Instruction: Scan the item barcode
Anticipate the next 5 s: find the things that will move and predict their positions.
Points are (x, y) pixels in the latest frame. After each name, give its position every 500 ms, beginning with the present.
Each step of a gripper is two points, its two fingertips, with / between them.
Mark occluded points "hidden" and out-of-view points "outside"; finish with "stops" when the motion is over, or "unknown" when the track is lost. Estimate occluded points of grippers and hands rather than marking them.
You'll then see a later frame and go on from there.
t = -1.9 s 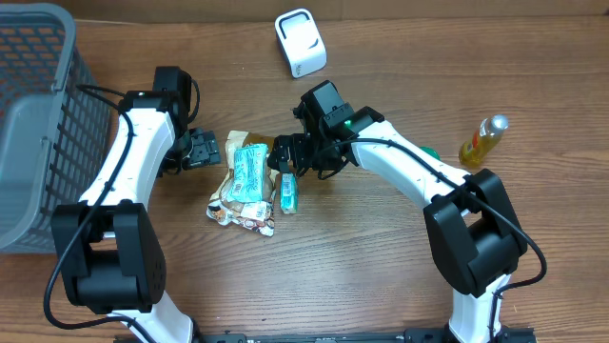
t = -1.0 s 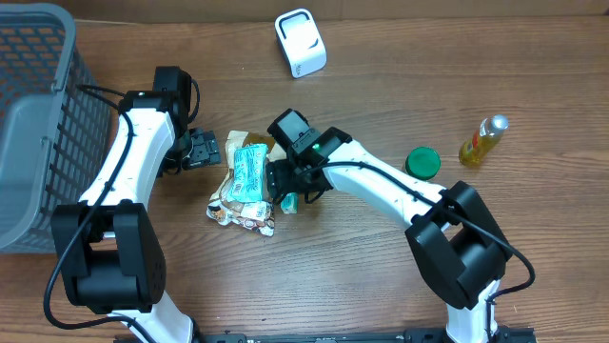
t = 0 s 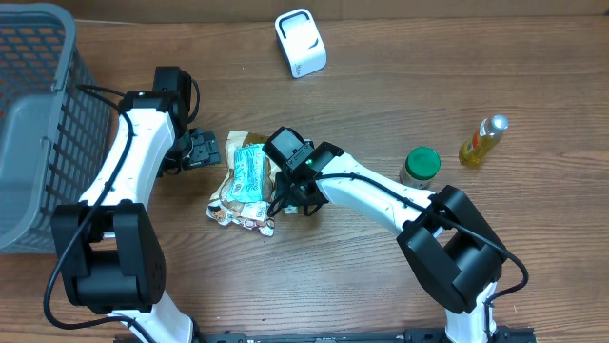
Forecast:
small teal tissue pack: (291, 192) (297, 192) (307, 191) hidden hidden hidden (337, 183) stops
robot's right gripper: (285, 197)/(306, 195) (286, 197)/(302, 195) (311, 188)/(320, 188) (335, 168)/(345, 168) (336, 169)/(346, 169) (336, 169)/(346, 168) (336, 174)/(349, 173) (332, 171)/(350, 170) (349, 155)/(361, 156) (365, 164)/(365, 164) (362, 173)/(363, 173)

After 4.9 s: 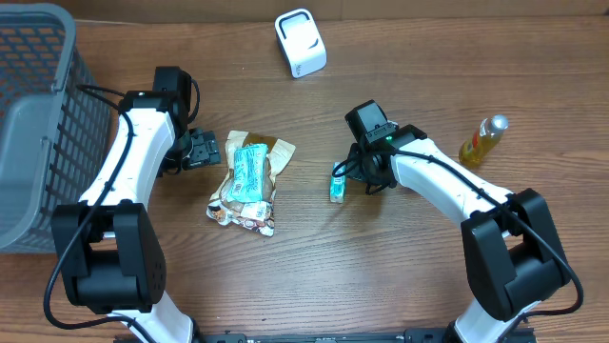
small teal tissue pack: (337, 183) (337, 183) (321, 182) stops
robot's right gripper: (364, 172)/(364, 172) (355, 175)/(357, 176) (338, 179)/(340, 179) (334, 177)/(342, 178) (332, 174)/(340, 175) (326, 178)/(334, 179) (326, 182)/(336, 183) (317, 181)/(344, 183) (327, 182)/(343, 184) (322, 186)/(333, 187) (324, 186)/(324, 186)

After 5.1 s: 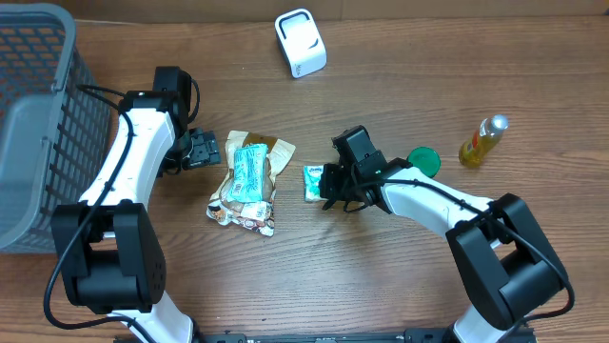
small teal tissue pack: (316, 183) (332, 171) (334, 172) (334, 172) (334, 172) (334, 172) (334, 172) (334, 172) (333, 144) (341, 17) (325, 4)
robot's right gripper: (325, 186)/(325, 186) (339, 174)/(340, 174) (341, 174)/(341, 174) (341, 174)/(342, 174) (342, 174)/(342, 174) (342, 174)/(342, 174) (341, 174)/(341, 174) (341, 174)/(341, 174) (342, 144)/(342, 144) (355, 21)/(355, 21) (335, 11)/(335, 11)

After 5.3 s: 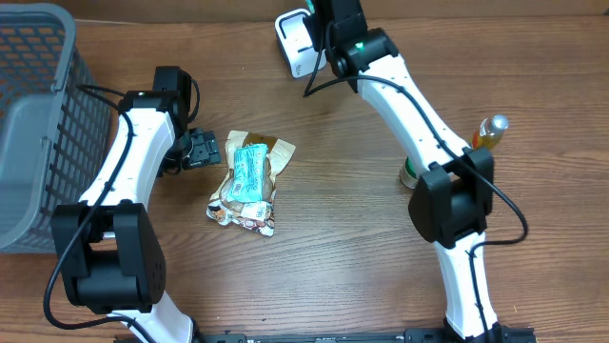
small teal tissue pack: (317, 4) hidden hidden hidden hidden hidden (383, 156) (400, 177) (413, 175) stops
green-lidded jar: (420, 168) (420, 168) (420, 168) (420, 168) (420, 168) (420, 168) (420, 168) (424, 169) (441, 169) (442, 168) hidden
robot's right gripper: (332, 18)/(332, 18) (325, 24)/(325, 24) (320, 29)/(320, 29) (314, 31)/(314, 31) (322, 26)/(322, 26) (370, 88)/(370, 88) (390, 147)/(390, 147) (407, 171)/(407, 171) (420, 168)/(420, 168) (410, 166)/(418, 167) (350, 153)/(357, 155)

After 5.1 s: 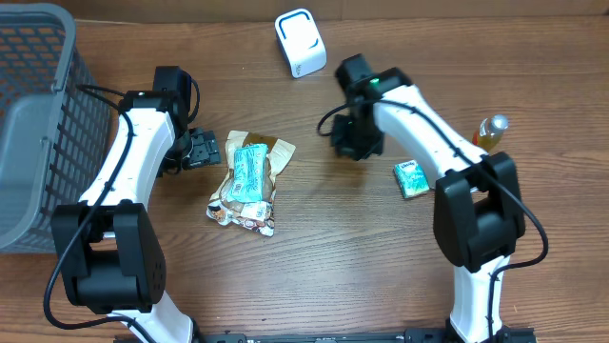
robot's right gripper: (341, 155)/(347, 156) (309, 155)/(318, 157) (276, 160)/(292, 162) (273, 160)/(290, 163) (273, 159)/(291, 161) (268, 164)/(293, 164) (252, 166)/(276, 164) (250, 168)/(269, 165) (254, 172)/(268, 169) (260, 175)/(261, 175) (273, 169)/(274, 169)

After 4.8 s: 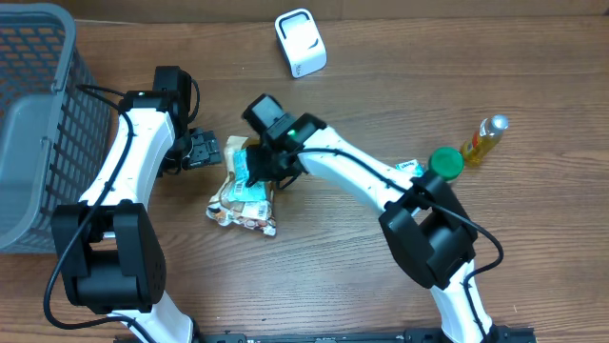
brown snack pouch: (245, 186) (264, 178) (251, 185) (238, 191) stops
flat teal wipes packet: (248, 174) (266, 165) (251, 174) (235, 183) (235, 183) (235, 183) (234, 184) stops
robot's right gripper: (260, 175)/(260, 175) (278, 165)/(278, 165) (252, 171)/(252, 171) (248, 179)/(254, 178) (248, 179)/(255, 178) (248, 181)/(248, 181) (274, 153)/(281, 153) (243, 174)/(265, 168) (244, 191)/(260, 185) (251, 190)/(251, 189) (252, 178)/(252, 178)

